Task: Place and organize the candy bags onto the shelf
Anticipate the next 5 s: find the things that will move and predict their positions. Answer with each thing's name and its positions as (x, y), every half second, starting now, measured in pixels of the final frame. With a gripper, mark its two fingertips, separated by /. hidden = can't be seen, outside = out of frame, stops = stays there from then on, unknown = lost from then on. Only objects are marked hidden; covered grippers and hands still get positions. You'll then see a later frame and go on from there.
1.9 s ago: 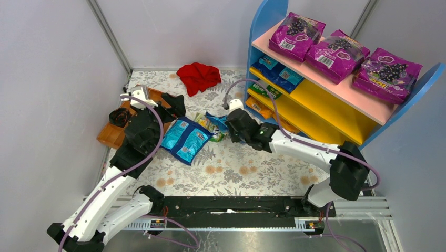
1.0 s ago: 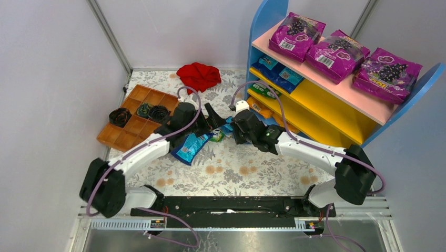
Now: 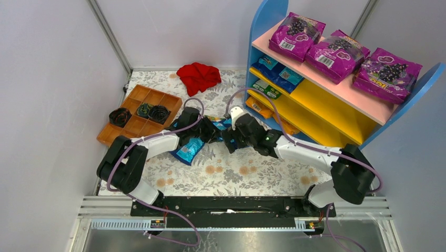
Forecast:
blue candy bag: (231, 132) (227, 135) (226, 137) (226, 136) (226, 132) (252, 117) (291, 97) (308, 93) (310, 94) (313, 95) (316, 95)
robot's left gripper: (224, 136)/(226, 134) (225, 136)/(226, 134) (224, 138)/(225, 137) (224, 136)/(225, 134) (212, 116)/(221, 109) (195, 98)/(209, 93) (193, 104)/(207, 100) (193, 105)/(207, 100) (194, 106)/(209, 102) stops
robot's right gripper: (226, 144)/(241, 132) (234, 159)/(240, 140) (227, 150)/(236, 132) (229, 143)/(234, 135) (235, 142)/(240, 135) (260, 129)/(268, 121) (299, 112)/(309, 104) (310, 104)/(320, 97) (309, 97)/(318, 91) (316, 93)/(325, 88) (318, 90)/(326, 84)

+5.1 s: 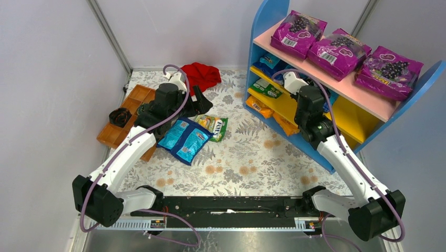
robot's left gripper: (196, 107)/(212, 104) (196, 107)/(212, 104) (197, 107)/(212, 104) (197, 108)/(212, 105) (197, 108)/(213, 105) (197, 108)/(213, 105) (197, 108)/(213, 104) (193, 120)/(209, 116) (165, 150)/(177, 138) (170, 153)/(175, 144) (175, 146)/(175, 146)
robot's right gripper: (318, 89)/(326, 83) (315, 95)/(325, 87) (303, 110)/(322, 96) (310, 105)/(320, 99) (310, 97)/(316, 94) (302, 105)/(320, 95) (294, 111)/(318, 99) (243, 132)/(257, 119) (231, 149)/(247, 140) (243, 148)/(258, 141) (241, 153)/(256, 145)

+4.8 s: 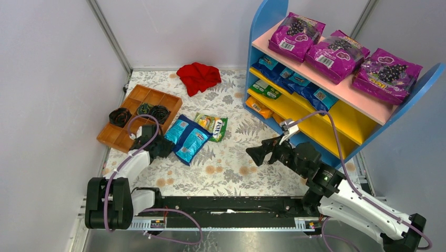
blue candy bag: (187, 139) (195, 140) (210, 146) (217, 144) (221, 146) stops
robot's left gripper: (171, 149)/(174, 145) (180, 147)/(180, 147) (201, 147)/(201, 147) (205, 145)/(205, 145) (200, 144)/(209, 136) (197, 143)/(207, 134) (195, 148)/(206, 142) (188, 152)/(201, 141) (202, 158)/(211, 147) (206, 149)/(206, 149) (207, 147)/(207, 147)
robot's right gripper: (246, 149)/(261, 142) (236, 157)/(251, 150) (208, 167)/(222, 153) (213, 162)/(221, 155) (222, 159)/(222, 159) (227, 159)/(227, 159) (227, 159)/(227, 159) (227, 159)/(227, 159) (226, 160)/(226, 160) (225, 160)/(225, 160) (207, 162)/(222, 148)

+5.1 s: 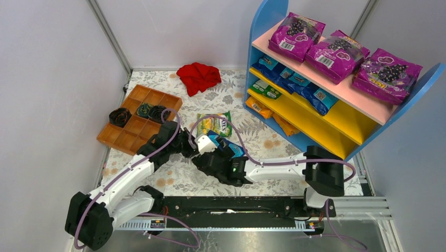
blue candy bag: (224, 146) (223, 146) (224, 148) (243, 142) (280, 122) (321, 106) (328, 110) (329, 109) (325, 106) (334, 104) (337, 105)
robot's left gripper: (207, 147)/(207, 147) (206, 147)/(206, 147) (202, 146)/(207, 142) (176, 115)/(189, 109) (170, 111)/(185, 106) (168, 113)/(184, 108) (169, 113)/(184, 108) (170, 113)/(185, 108) stops
robot's right gripper: (206, 160)/(222, 147) (212, 153)/(221, 145) (216, 149)/(217, 148) (239, 140)/(241, 138) (280, 115)/(282, 113) (322, 105)/(325, 103) (326, 110)/(329, 108) (325, 107)/(328, 105) (319, 104)/(321, 102) (331, 97)/(333, 95) (336, 95)/(339, 94)

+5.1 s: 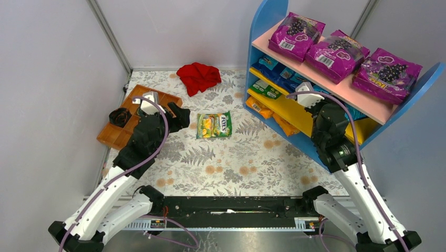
blue candy bag: (337, 105) (339, 104) (340, 104) (345, 108) (349, 112) stops
robot's left gripper: (173, 113)/(188, 109) (173, 114)/(190, 110) (175, 115)/(192, 112) (175, 115)/(192, 112) (174, 115)/(192, 112) (175, 115)/(192, 112) (176, 116)/(193, 113) stops
robot's right gripper: (337, 95)/(339, 93) (340, 92)/(342, 90) (327, 107)/(341, 96) (329, 108)/(343, 102) (338, 112)/(348, 109) (359, 123)/(359, 123) (362, 129)/(364, 129) (321, 125)/(338, 118) (322, 105)/(332, 104) (300, 112)/(324, 107) (257, 125)/(272, 119)

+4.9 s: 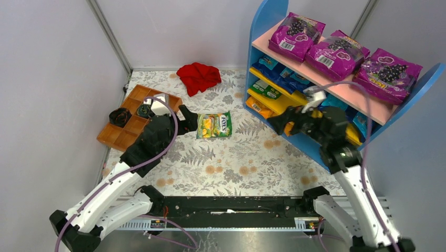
green and yellow candy bag: (214, 125) (214, 125) (214, 126) (213, 126) (209, 143) (206, 153) (206, 153) (207, 151) (208, 148) (216, 144) (233, 135)
robot's left gripper: (177, 117)/(196, 114) (177, 118)/(197, 114) (176, 117)/(195, 113) (176, 117)/(195, 113) (184, 119)/(203, 116) (210, 146)/(223, 147) (202, 137)/(215, 135) (189, 155)/(197, 151) (191, 151)/(197, 148) (188, 151)/(199, 145) (182, 112)/(196, 107)
robot's right gripper: (267, 119)/(282, 114) (226, 132)/(242, 133) (225, 129)/(237, 133) (228, 130)/(228, 130) (221, 153)/(229, 154) (237, 145)/(253, 149) (220, 150)/(231, 152) (213, 145)/(222, 148) (206, 147)/(212, 149) (213, 148)/(214, 148) (252, 132)/(253, 131)

